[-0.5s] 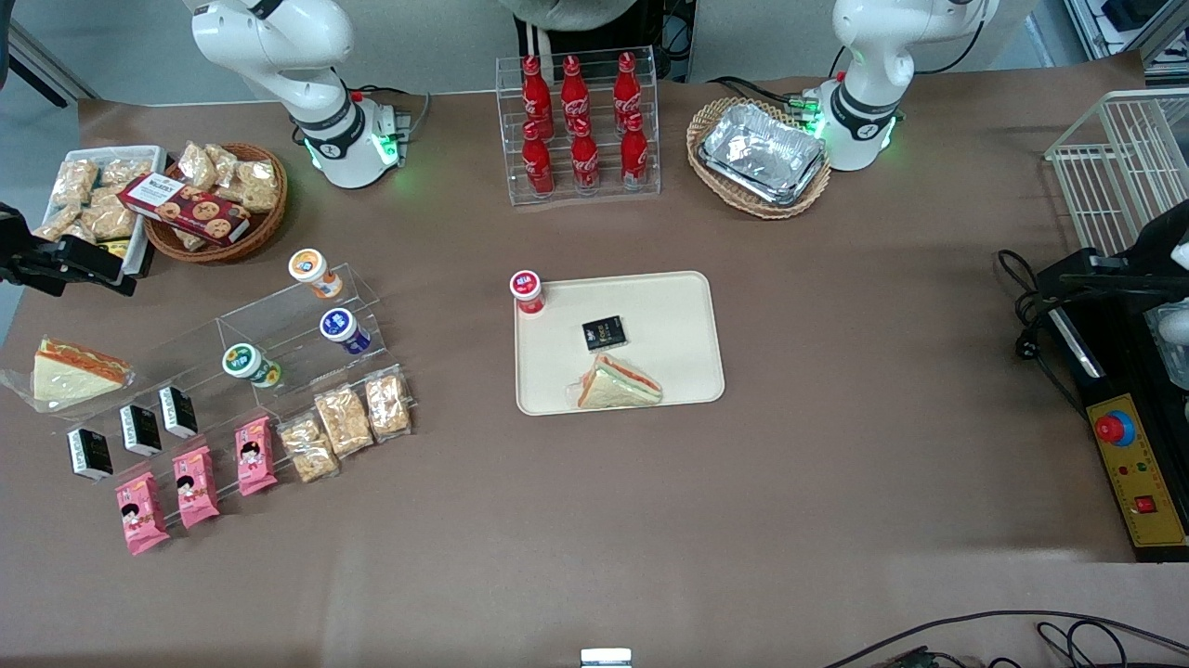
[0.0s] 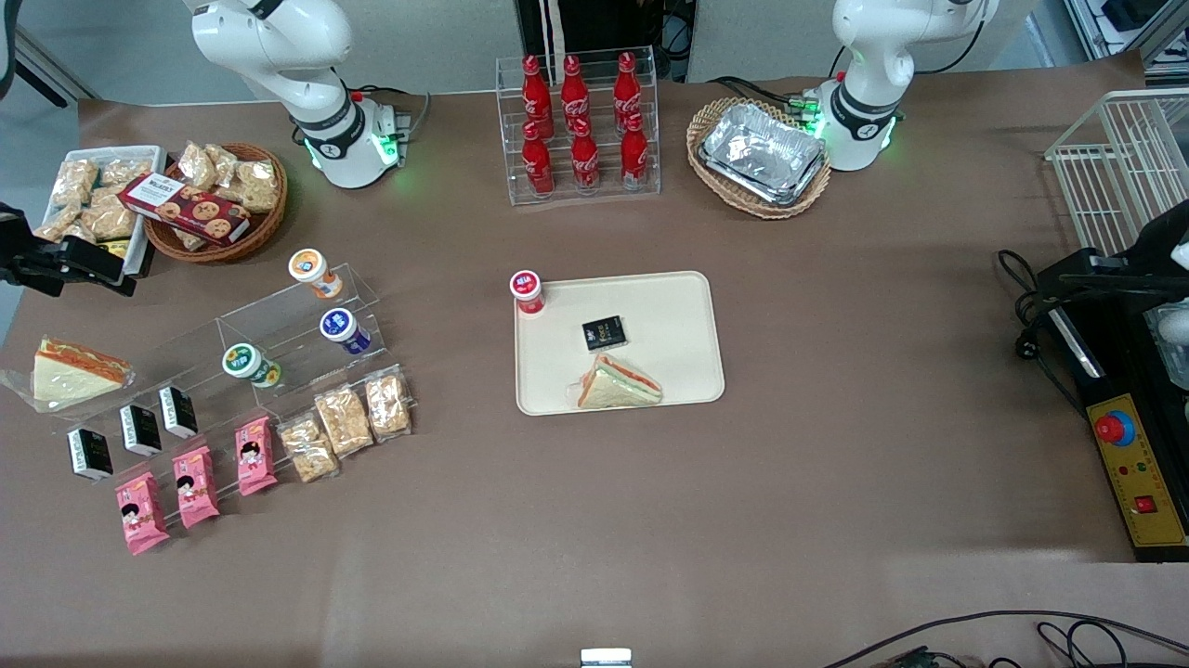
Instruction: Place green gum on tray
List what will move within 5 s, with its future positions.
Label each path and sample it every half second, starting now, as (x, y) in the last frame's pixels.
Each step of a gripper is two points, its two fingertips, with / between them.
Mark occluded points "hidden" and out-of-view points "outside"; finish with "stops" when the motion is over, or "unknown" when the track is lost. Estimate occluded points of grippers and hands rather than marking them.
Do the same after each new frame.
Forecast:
green-lidded gum bottle: (251, 366) (251, 366) (251, 366) (251, 366) (251, 366) (251, 366) (251, 366) (251, 366) (251, 366) (246, 361) (234, 348)
black robot gripper: (132, 291)/(128, 267) (158, 311)/(154, 287) (184, 331)/(180, 307) (217, 349)/(216, 326) (252, 365)/(255, 345) (255, 369)/(260, 347) (257, 372)/(264, 349) (258, 375)/(267, 351) (257, 375)/(266, 353) (252, 370)/(260, 350) (239, 358)/(247, 337)

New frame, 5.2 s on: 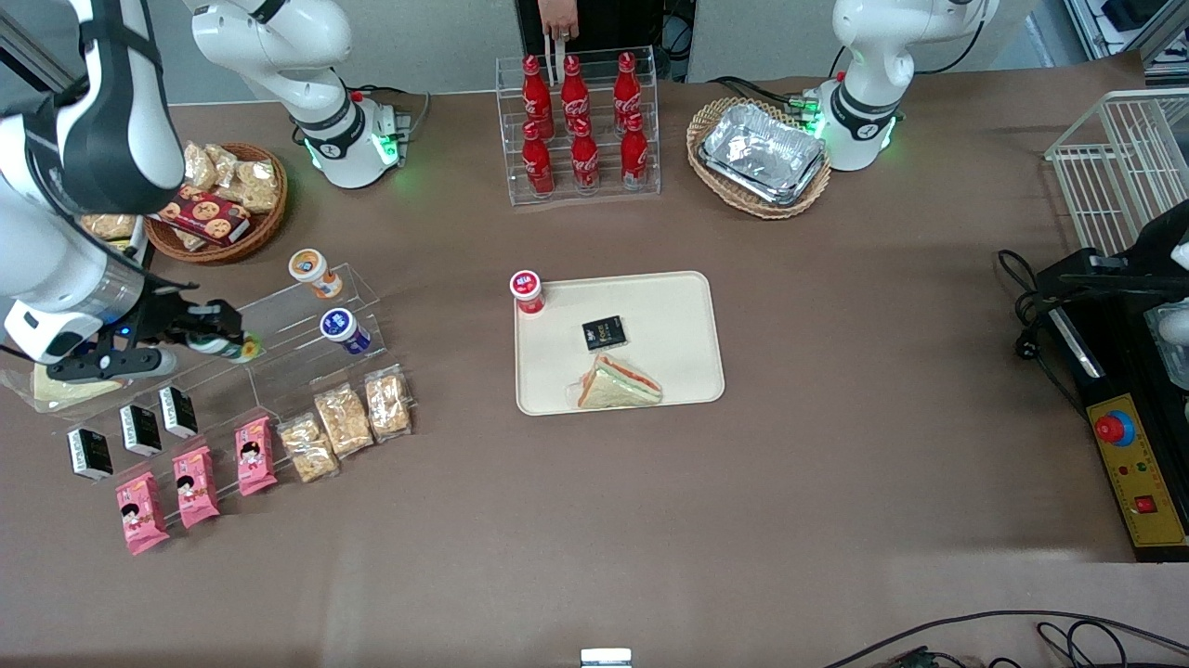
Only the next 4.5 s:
green-lidded gum bottle: (229, 343) (343, 318) (457, 292) (546, 273) hidden hidden hidden hidden (568, 306) (568, 306)
black robot gripper: (234, 353)/(241, 332) (352, 328)/(359, 308) (470, 303)/(477, 284) (563, 289)/(571, 271) (572, 310)/(579, 294) (570, 315)/(578, 299) (570, 316)/(580, 296) (571, 315)/(582, 292) (552, 304)/(559, 278) (412, 333)/(415, 307)

